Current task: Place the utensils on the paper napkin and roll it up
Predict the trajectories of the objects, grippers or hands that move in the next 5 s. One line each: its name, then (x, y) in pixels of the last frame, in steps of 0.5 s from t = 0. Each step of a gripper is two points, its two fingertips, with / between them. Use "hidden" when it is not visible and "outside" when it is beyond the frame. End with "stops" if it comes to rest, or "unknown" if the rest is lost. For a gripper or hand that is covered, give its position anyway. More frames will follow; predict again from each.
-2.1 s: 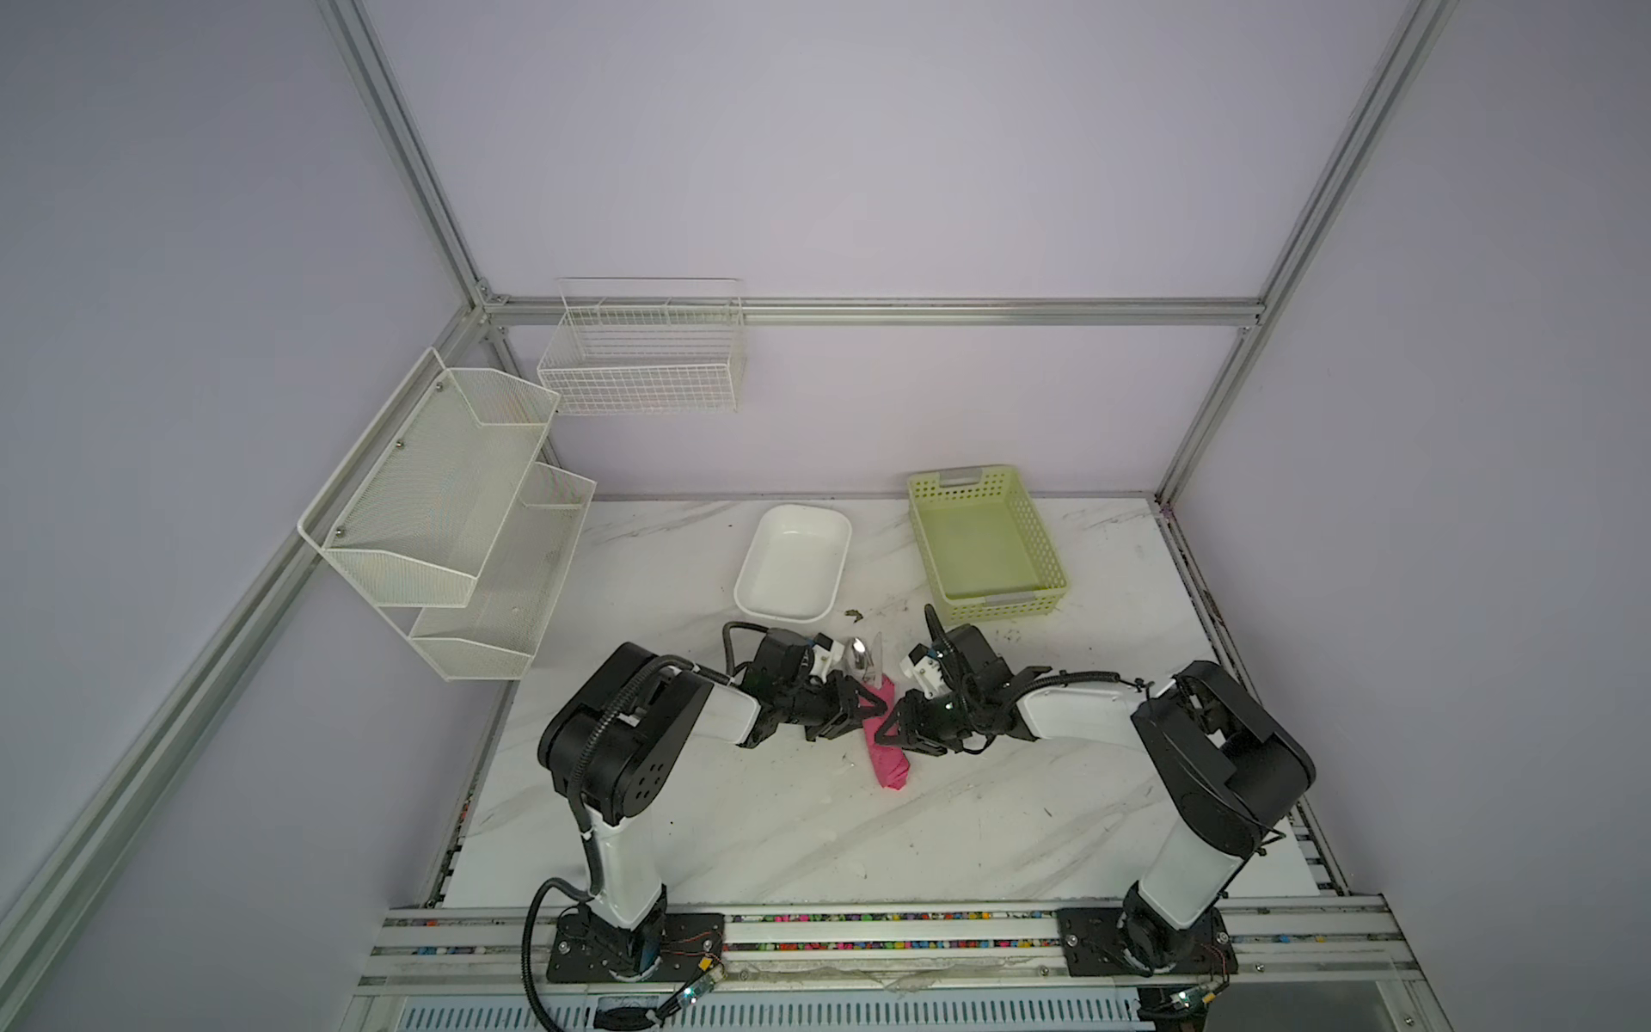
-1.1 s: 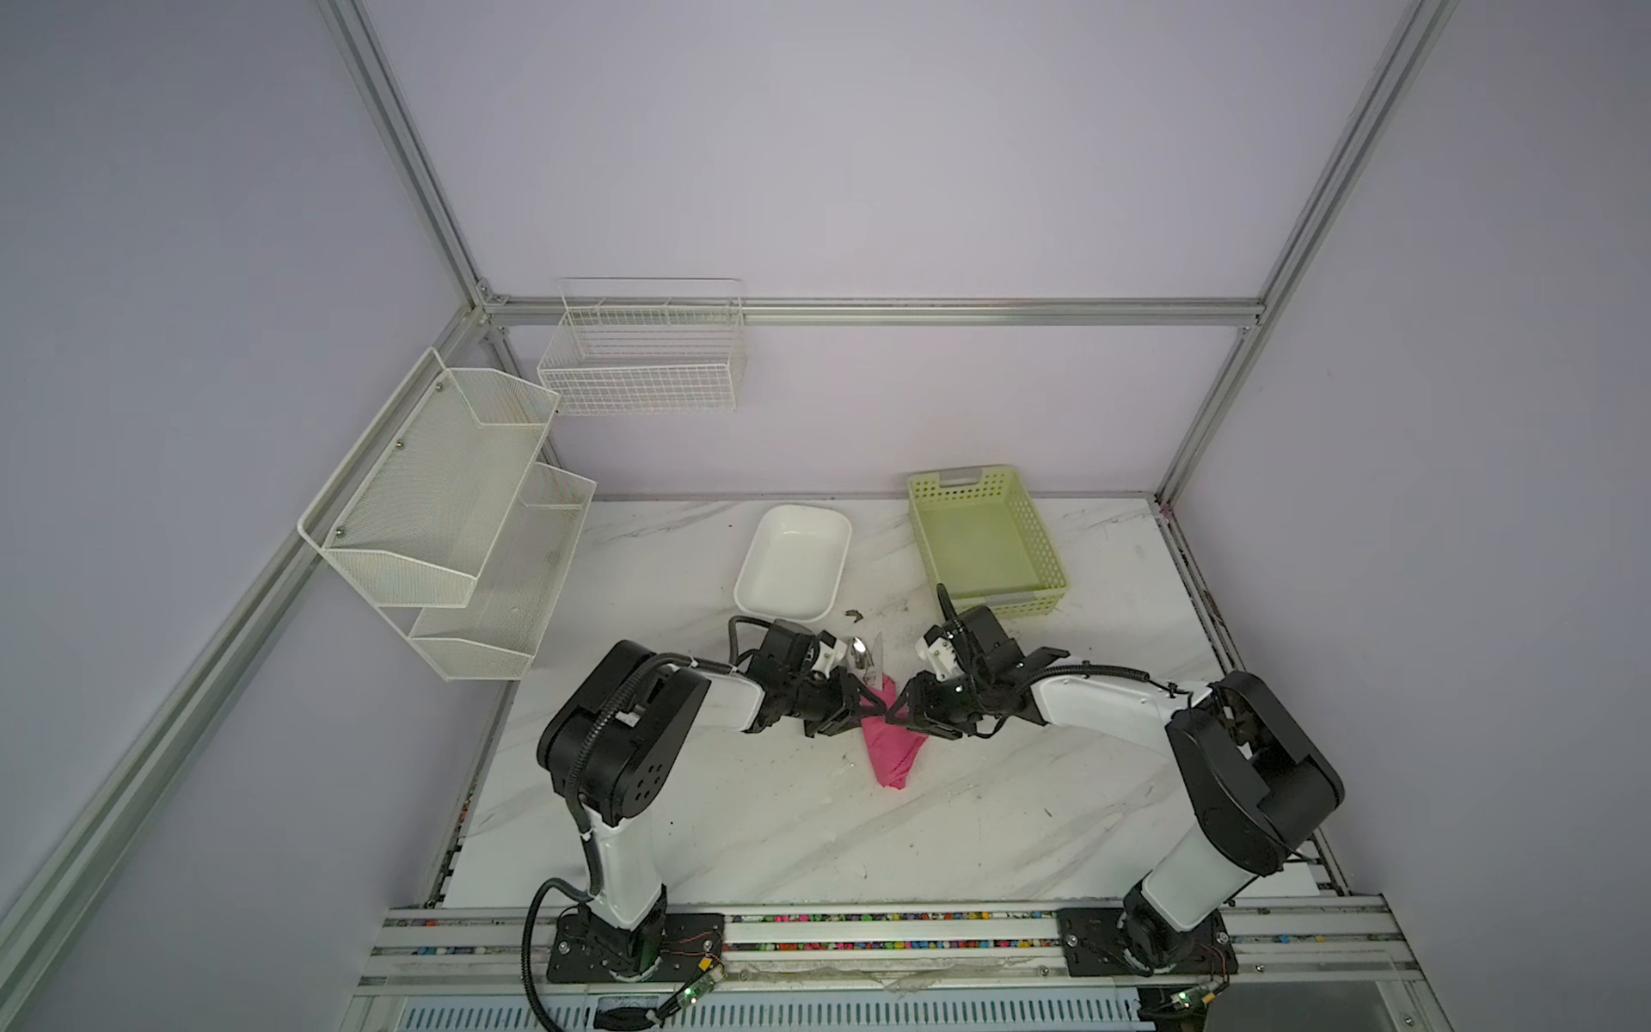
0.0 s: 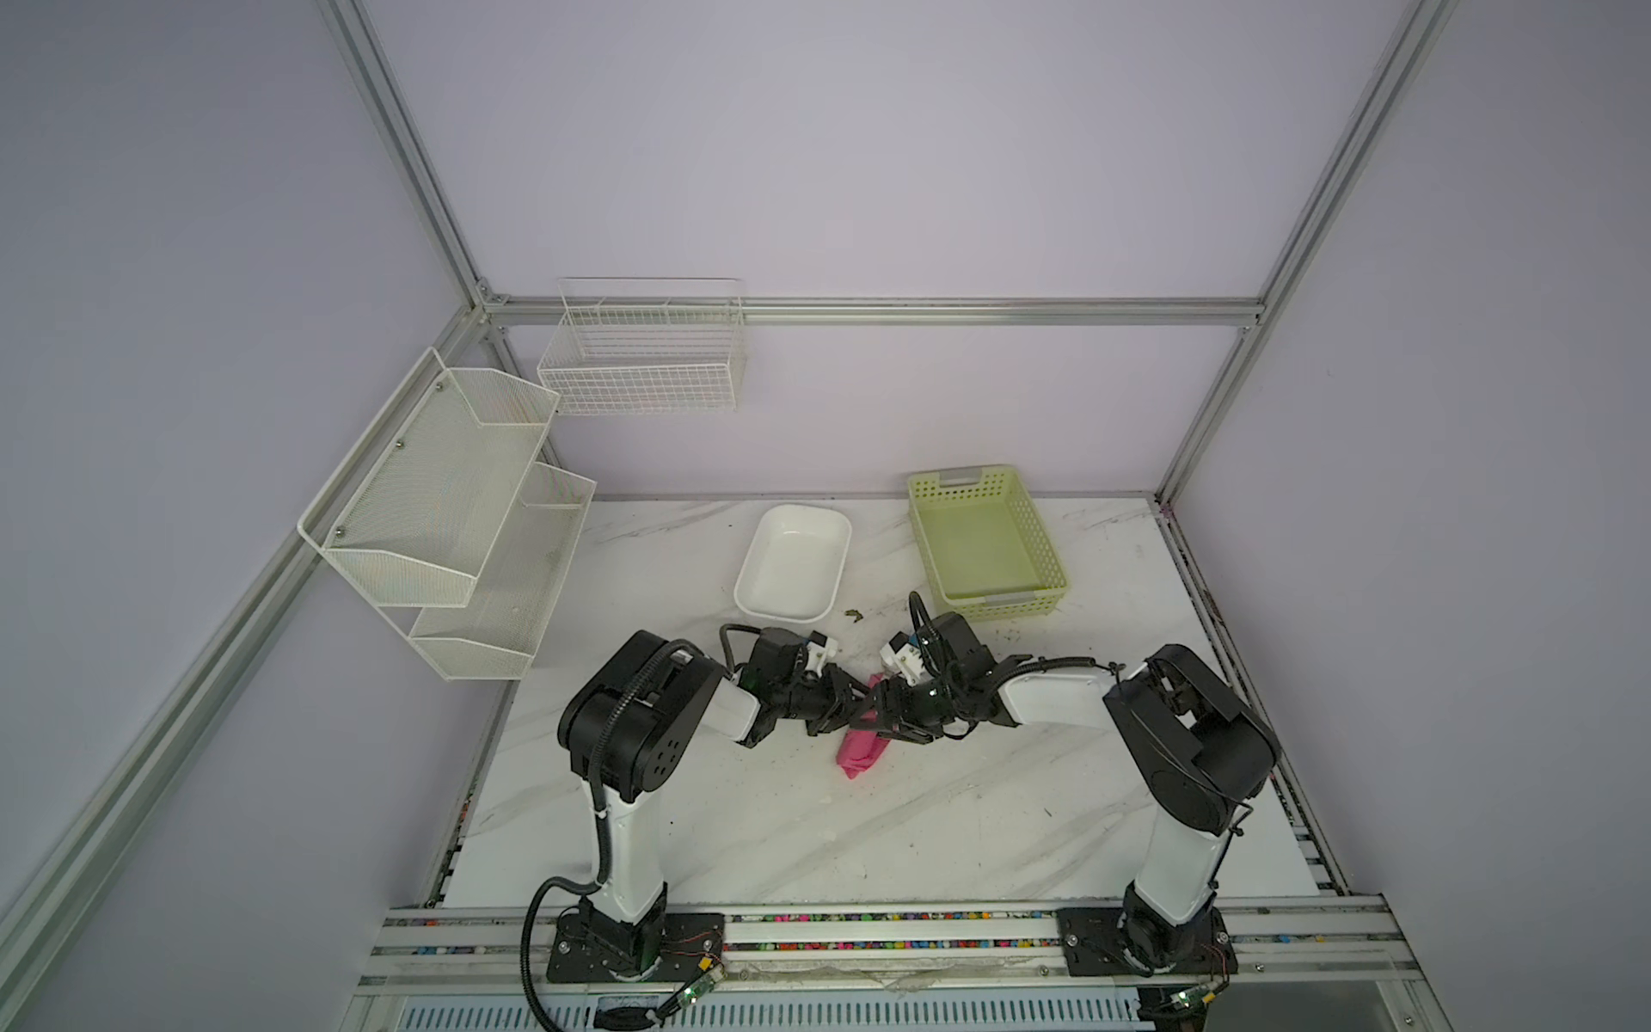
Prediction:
metal knife: (880, 694) (883, 689) (883, 684) (880, 681) hidden hidden (882, 671) (882, 671) (885, 668) stops
robot's left gripper: (876, 712)/(882, 705) (873, 715)/(880, 705) (870, 717)/(877, 702) (839, 714)/(850, 698) (820, 716)/(834, 700) (817, 711)/(831, 695) (820, 686)/(836, 670) (849, 703)/(868, 687) (862, 696)/(881, 676) (871, 681)/(886, 655) (879, 665)/(887, 650)

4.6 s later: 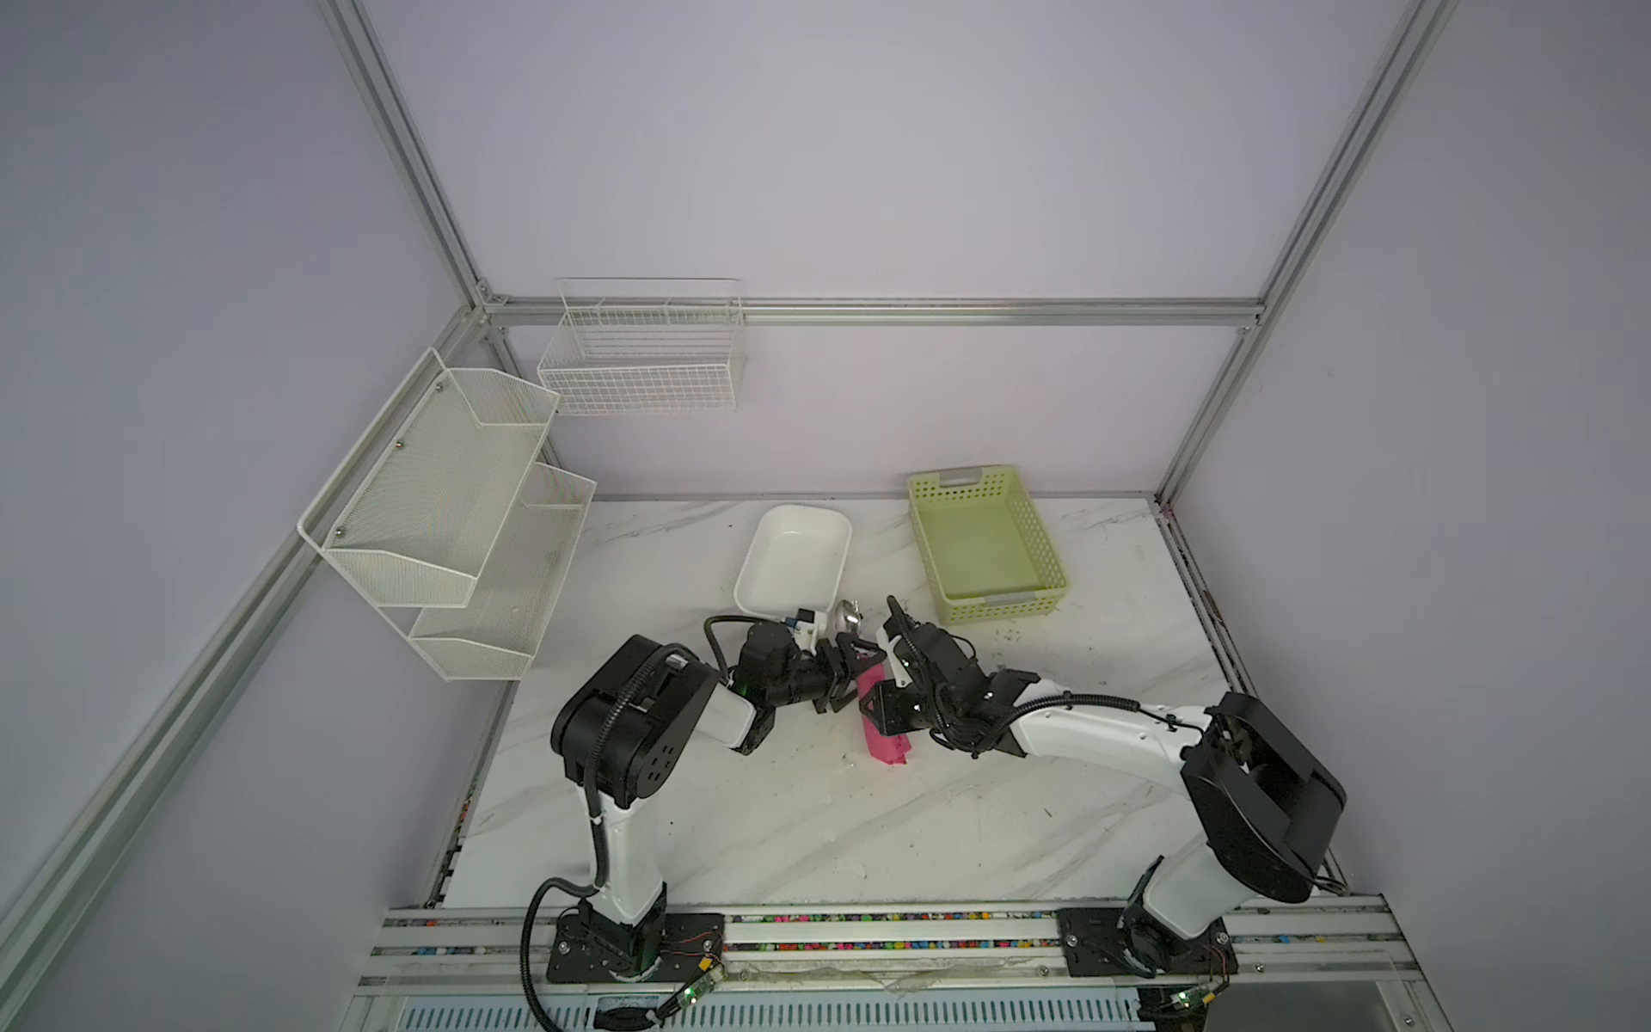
pink paper napkin: (882, 712) (881, 706) (880, 699) (880, 685) (878, 652) (875, 637) (874, 634) (871, 631) (868, 626) (859, 621) (847, 617)
metal spoon: (864, 668) (863, 664) (862, 659) (862, 645) (859, 608) (854, 593) (854, 590) (853, 587) (847, 583) stops
metal fork: (869, 666) (868, 661) (868, 656) (867, 642) (865, 605) (862, 588) (862, 585) (861, 582) (854, 577) stops
metal knife: (877, 663) (876, 658) (875, 652) (875, 637) (877, 599) (877, 580) (875, 577) (874, 572) (867, 567) stops
robot's left gripper: (873, 678)/(887, 653) (880, 664)/(886, 650) (882, 657)/(884, 652) (872, 628)/(874, 625) (881, 589)/(882, 589) (879, 572)/(880, 574) (878, 568)/(879, 569) (878, 561)/(879, 562) (866, 555)/(868, 556) stops
robot's right gripper: (861, 705)/(876, 702) (864, 702)/(879, 700) (864, 699)/(879, 697) (889, 641)/(913, 639) (916, 614)/(937, 604) (908, 628)/(927, 612) (910, 619)/(911, 617) (891, 595)/(892, 594) (907, 602)/(923, 595) (864, 634)/(882, 625) (839, 626)/(855, 617)

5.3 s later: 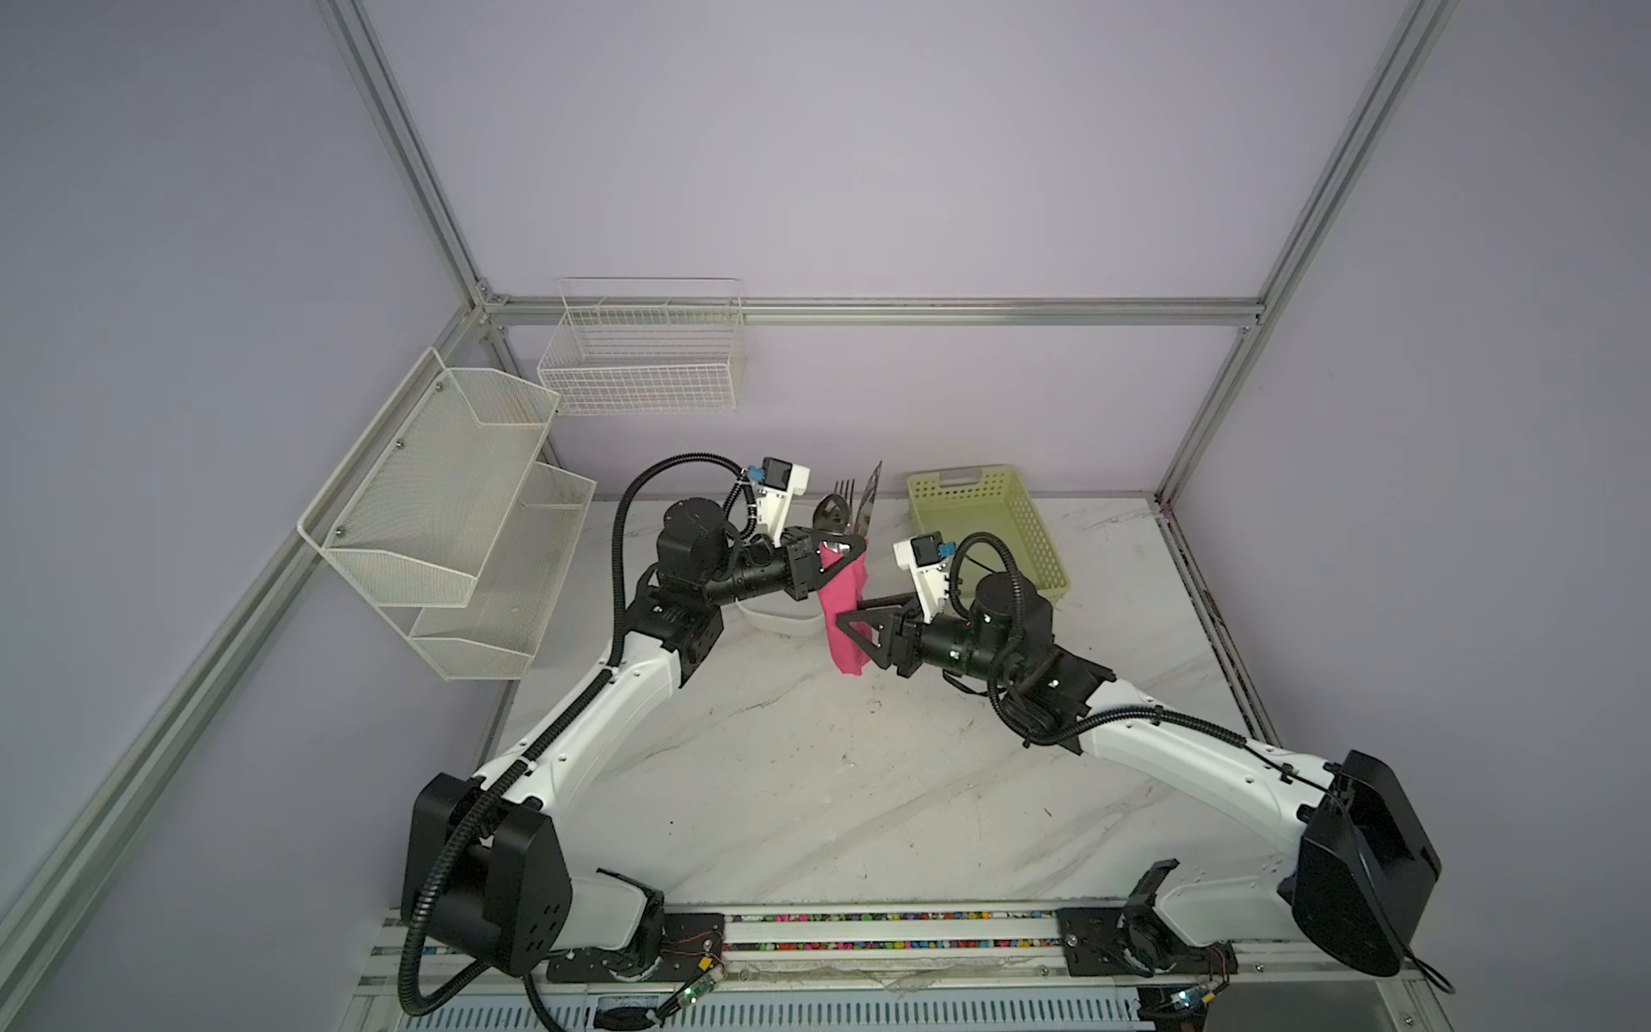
pink paper napkin: (843, 609) (849, 609) (851, 604) (855, 607) (862, 603) (875, 588) (887, 573) (893, 570) (897, 574) (901, 581) (905, 586)
metal spoon: (836, 570) (841, 573) (843, 568) (848, 569) (856, 565) (867, 552) (877, 539) (883, 536) (886, 540) (891, 547) (898, 552)
metal fork: (843, 562) (849, 565) (854, 560) (857, 561) (865, 557) (880, 544) (895, 531) (901, 528) (904, 533) (908, 540) (913, 544)
metal knife: (857, 552) (862, 552) (867, 547) (872, 549) (881, 544) (897, 531) (913, 519) (919, 515) (921, 520) (925, 528) (931, 534)
robot's left gripper: (863, 542)/(864, 543) (870, 544)/(871, 545) (873, 539)/(874, 540) (878, 541)/(879, 541) (881, 543)/(881, 544) (872, 531)/(881, 543) (877, 529)/(883, 555) (913, 564)/(913, 587) (912, 560)/(913, 578) stops
robot's right gripper: (836, 621)/(852, 610) (845, 623)/(862, 609) (841, 623)/(854, 606) (832, 624)/(837, 611) (832, 625)/(833, 618) (858, 604)/(859, 597) (868, 593)/(867, 583) (871, 599)/(869, 588) (877, 598)/(876, 588) (882, 599)/(881, 589) (904, 617)/(902, 593)

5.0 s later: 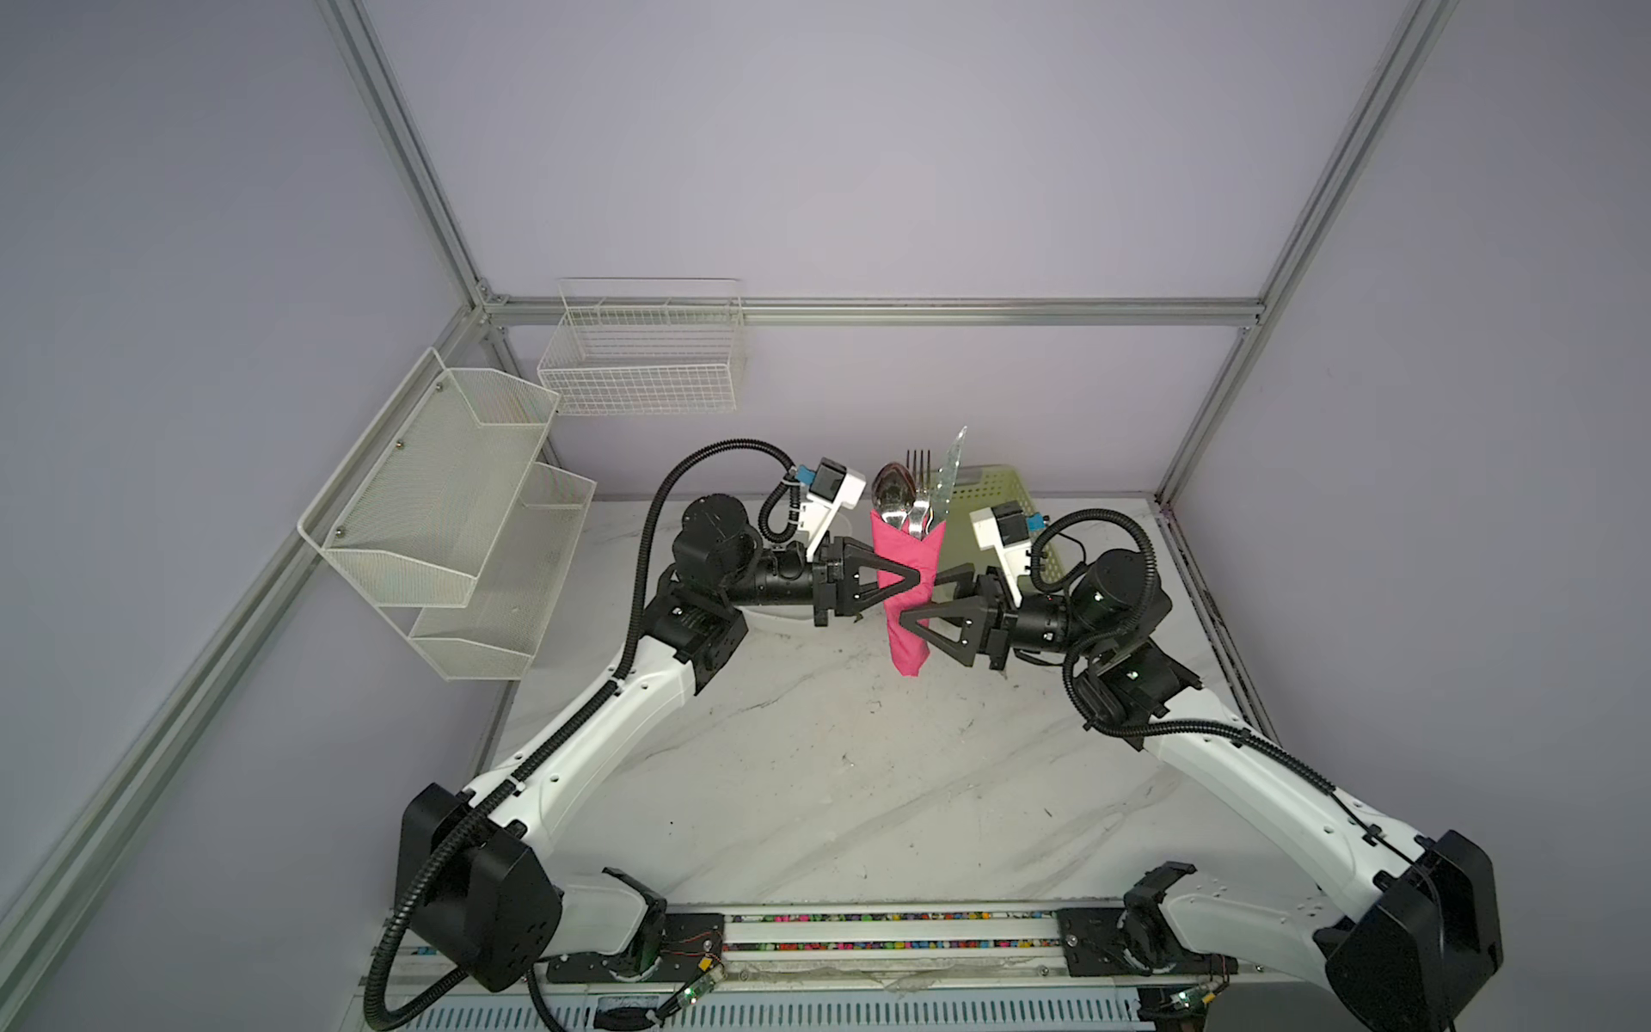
pink paper napkin: (905, 586) (906, 585) (902, 579) (901, 578) (902, 578) (903, 579) (932, 543) (953, 542) (973, 547) (952, 575) (936, 583)
metal spoon: (898, 552) (898, 550) (894, 545) (893, 543) (894, 544) (893, 543) (924, 509) (948, 517) (965, 524) (947, 560) (931, 566)
metal fork: (913, 544) (914, 544) (910, 537) (909, 535) (910, 537) (911, 535) (938, 503) (955, 514) (973, 521) (952, 557) (936, 565)
metal knife: (931, 534) (932, 532) (928, 527) (927, 525) (928, 526) (926, 525) (951, 493) (965, 504) (978, 513) (960, 555) (942, 563)
robot's left gripper: (914, 570)/(914, 573) (913, 570)/(914, 572) (911, 565)/(912, 567) (911, 562)/(912, 565) (912, 564)/(912, 566) (893, 545)/(897, 553) (831, 519)/(840, 529) (832, 532)/(841, 539) (837, 537)/(846, 543) (849, 559)/(858, 559) (854, 566)/(863, 566)
robot's right gripper: (904, 617)/(902, 592) (911, 610)/(911, 588) (906, 606)/(905, 589) (897, 603)/(896, 590) (895, 594)/(894, 586) (896, 593)/(895, 586) (924, 545)/(926, 542) (940, 538)/(946, 541) (959, 542)/(965, 545) (942, 586)/(948, 590) (912, 589)/(918, 594)

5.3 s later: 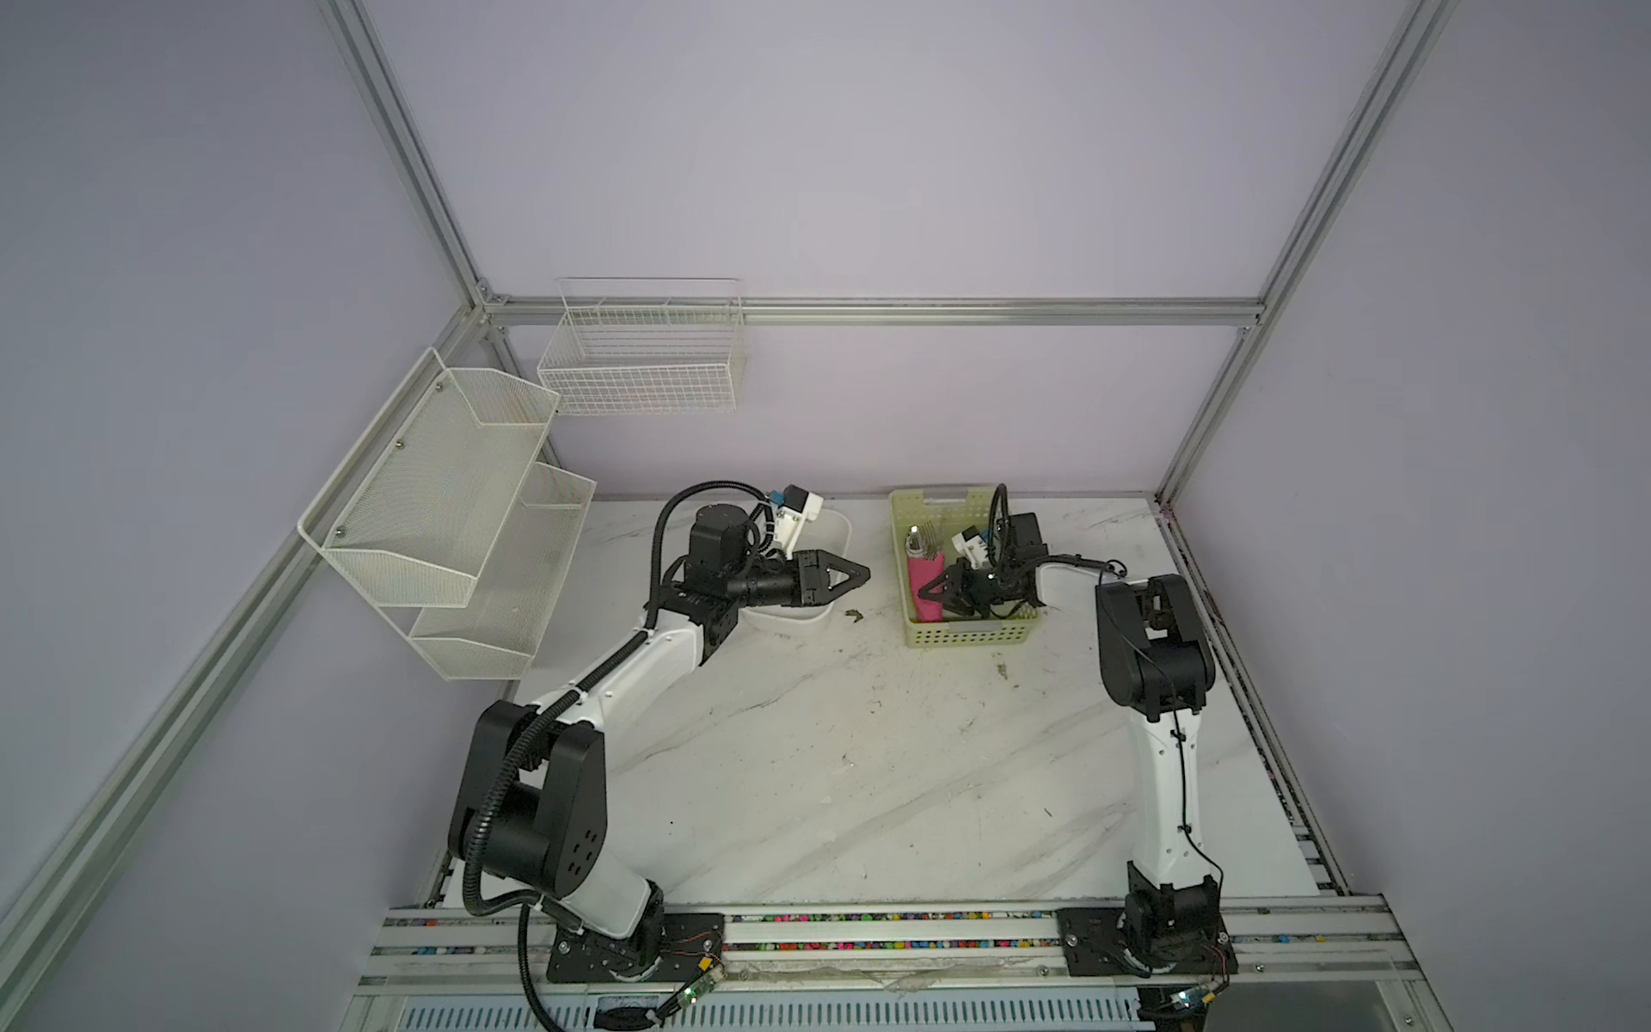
pink paper napkin: (926, 588) (924, 588) (918, 596) (916, 599) (913, 601) (903, 622) (890, 653) stops
green plastic basket: (962, 568) (962, 568) (954, 573) (954, 575) (954, 578) (952, 593) (934, 622) stops
robot's left gripper: (860, 574)/(869, 573) (893, 587)/(902, 584) (912, 571)/(915, 569) (932, 581)/(932, 581) (929, 580)/(930, 580) (921, 595)/(922, 595) (918, 618)/(918, 618) (915, 628)/(915, 628) stops
robot's right gripper: (920, 594)/(925, 599) (918, 596)/(923, 600) (910, 608)/(915, 613) (906, 611)/(911, 616) (906, 611)/(911, 616) (894, 628)/(899, 634) (882, 660)/(887, 666) stops

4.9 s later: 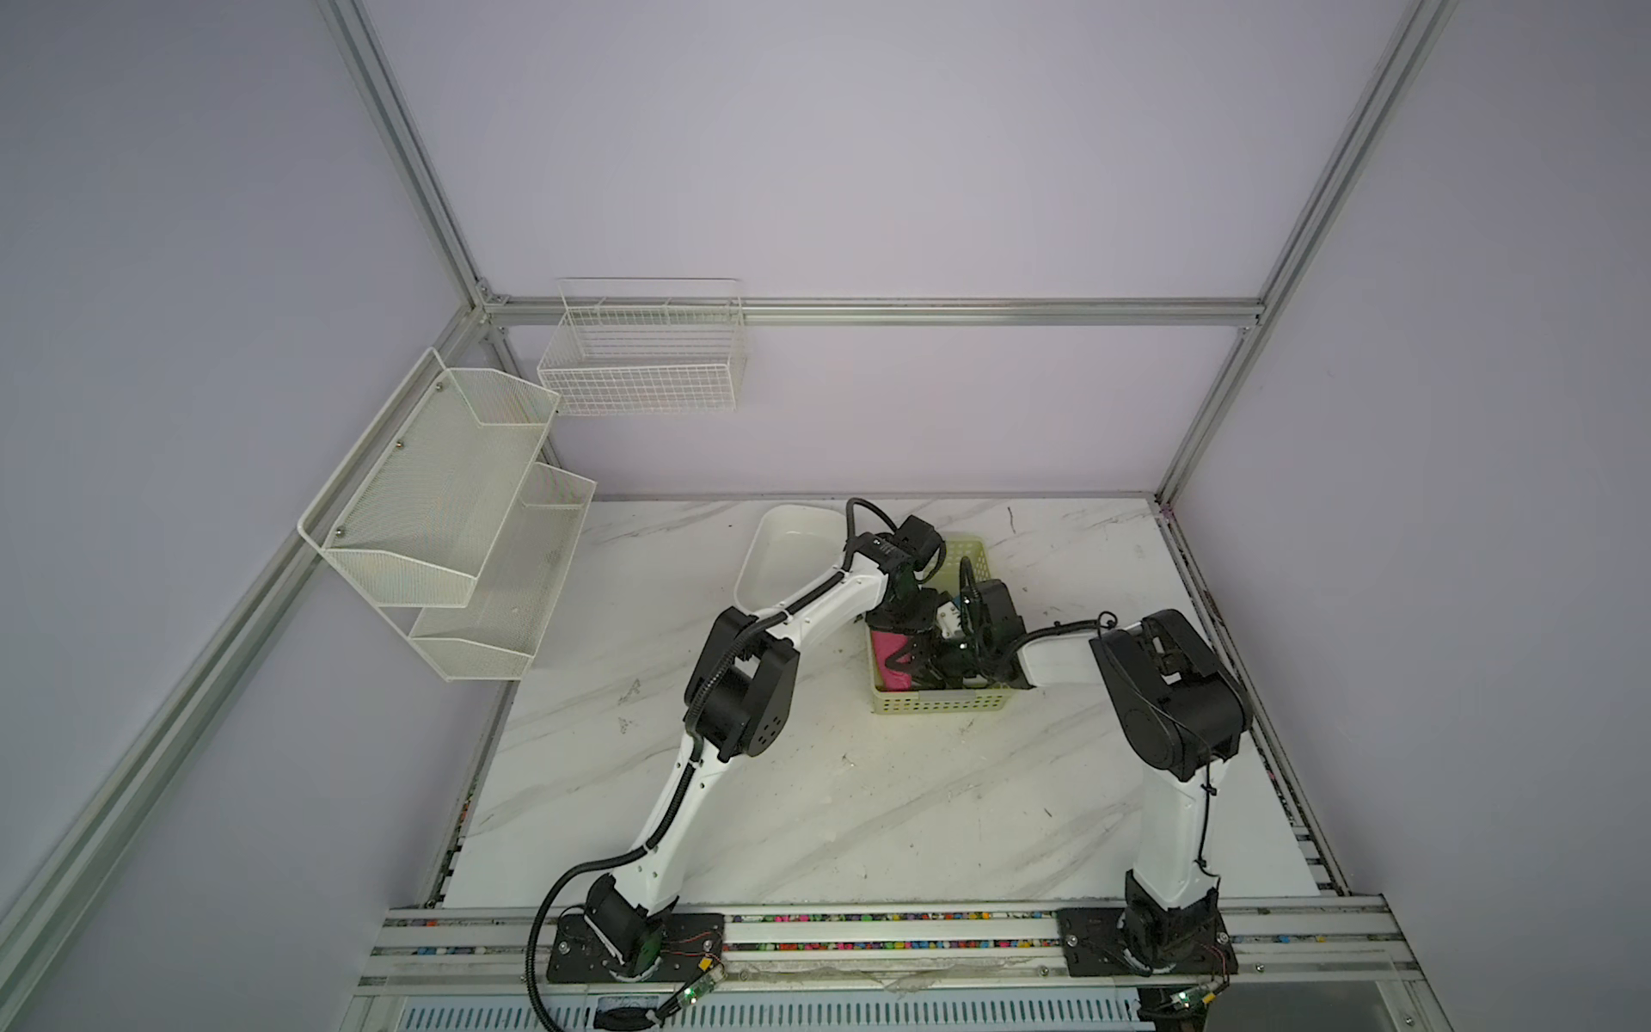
pink paper napkin: (893, 658) (890, 660) (887, 658) (885, 658) (885, 658) (882, 658) (882, 658) (882, 658) (909, 600) (924, 576) (947, 578)
metal spoon: hidden hidden hidden hidden hidden (872, 632) (872, 632) (872, 632) (903, 579) (919, 555) (944, 557)
metal fork: hidden hidden hidden hidden hidden (880, 635) (880, 635) (880, 635) (911, 582) (927, 558) (952, 560)
metal knife: hidden hidden hidden hidden hidden (887, 632) (887, 632) (887, 632) (919, 581) (935, 558) (960, 562)
green plastic basket: (934, 624) (924, 627) (924, 627) (924, 627) (924, 627) (924, 627) (924, 627) (924, 627) (950, 583) (965, 559) (985, 565)
robot's left gripper: (913, 633)/(914, 633) (901, 642)/(902, 642) (901, 642)/(902, 642) (902, 639)/(902, 640) (908, 632)/(911, 632) (915, 589)/(924, 591) (816, 553)/(848, 553) (734, 601)/(768, 597) (689, 638)/(725, 631) (649, 650)/(711, 634) (617, 643)/(679, 631)
robot's right gripper: (887, 662)/(895, 669) (897, 660)/(910, 670) (911, 648)/(920, 654) (903, 649)/(904, 650) (901, 649)/(901, 650) (907, 627)/(908, 628) (958, 577)/(974, 583) (976, 604)/(983, 605) (1008, 571)/(1011, 571) (1009, 544)/(1042, 549) (1066, 563)/(1124, 577)

